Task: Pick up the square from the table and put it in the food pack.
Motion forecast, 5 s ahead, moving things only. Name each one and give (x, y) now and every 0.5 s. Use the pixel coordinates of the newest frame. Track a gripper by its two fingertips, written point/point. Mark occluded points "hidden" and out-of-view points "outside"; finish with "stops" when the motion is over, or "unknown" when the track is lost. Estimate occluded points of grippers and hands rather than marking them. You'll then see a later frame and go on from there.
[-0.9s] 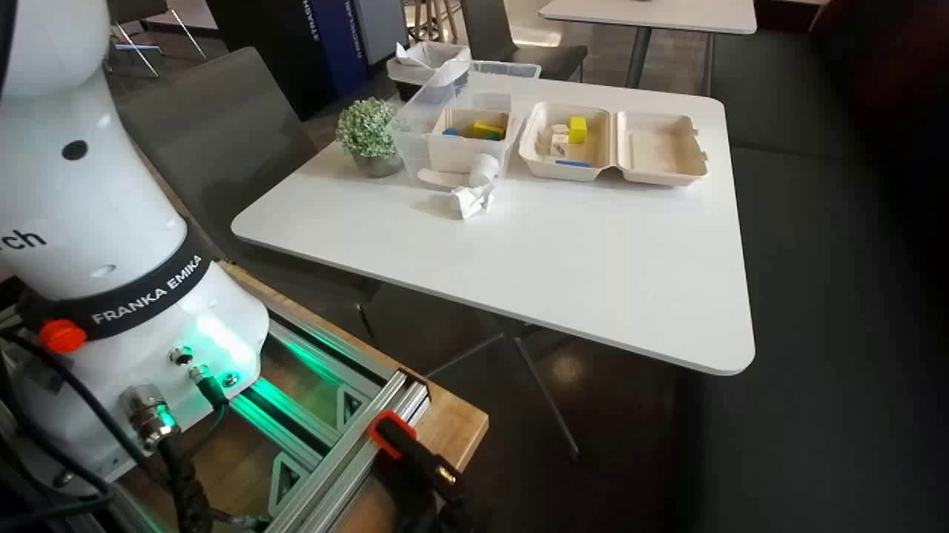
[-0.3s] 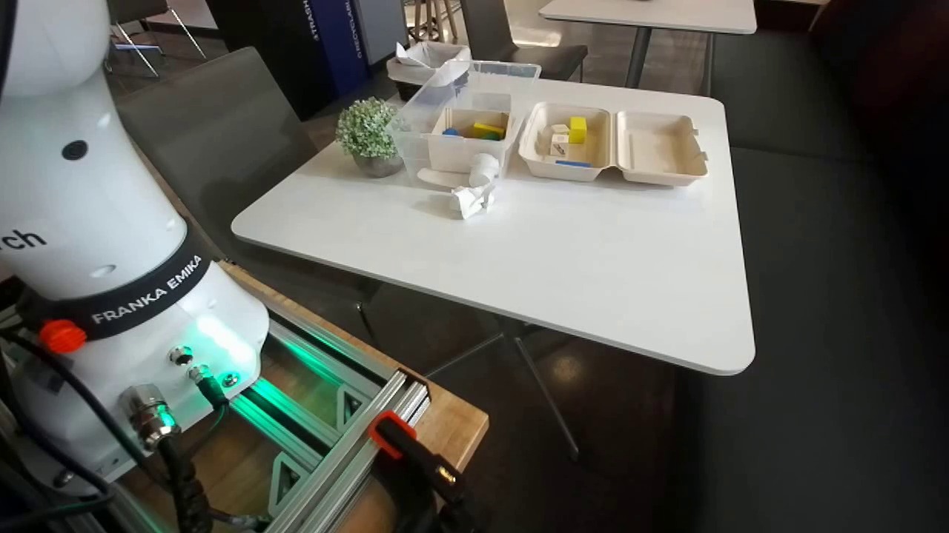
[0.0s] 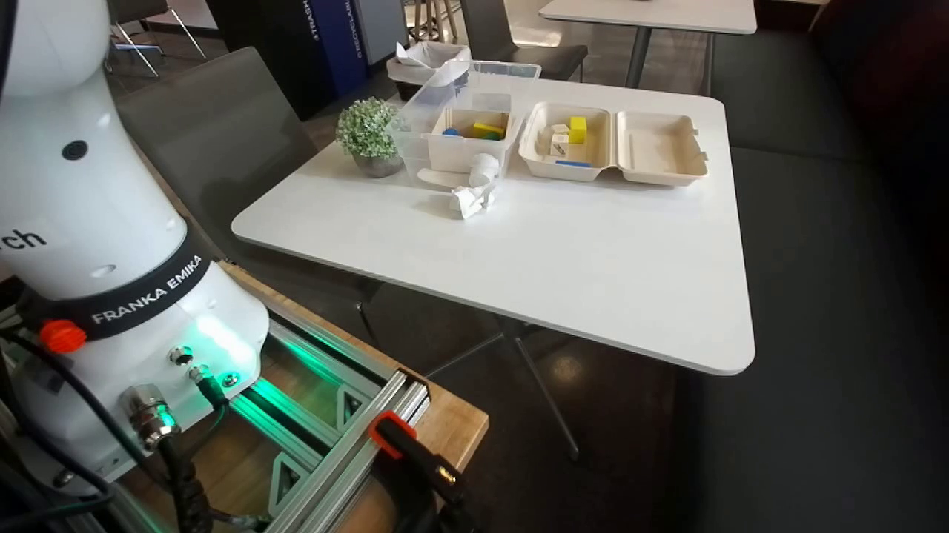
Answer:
gripper: outside outside outside outside (400, 21)/(392, 1) (397, 33)/(393, 13) (400, 50)/(402, 30) (399, 79)/(410, 61) (407, 107)/(418, 91) (420, 113)/(431, 97) (436, 123)/(442, 112)

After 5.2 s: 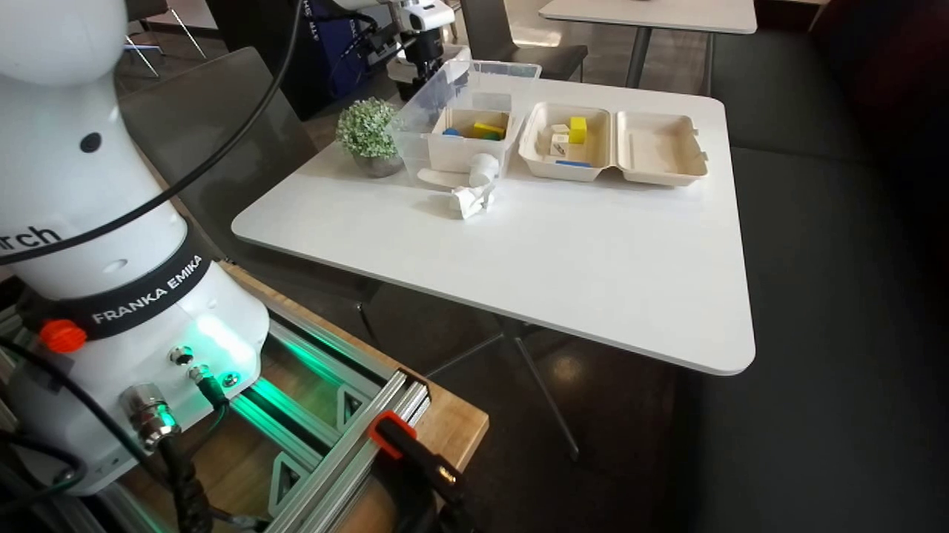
small wooden cube with red marking: hidden (417, 93) (407, 48) hidden hidden hidden (571, 19) (583, 70) (581, 102) (574, 127) (568, 152)
gripper: (437, 124)/(443, 112) (427, 111)/(430, 106) (392, 54)/(397, 51) (451, 0)/outside outside outside (567, 15)/(573, 7) (578, 79)/(583, 70) (585, 113)/(590, 105) (581, 106)/(592, 87) (572, 53)/(585, 38)

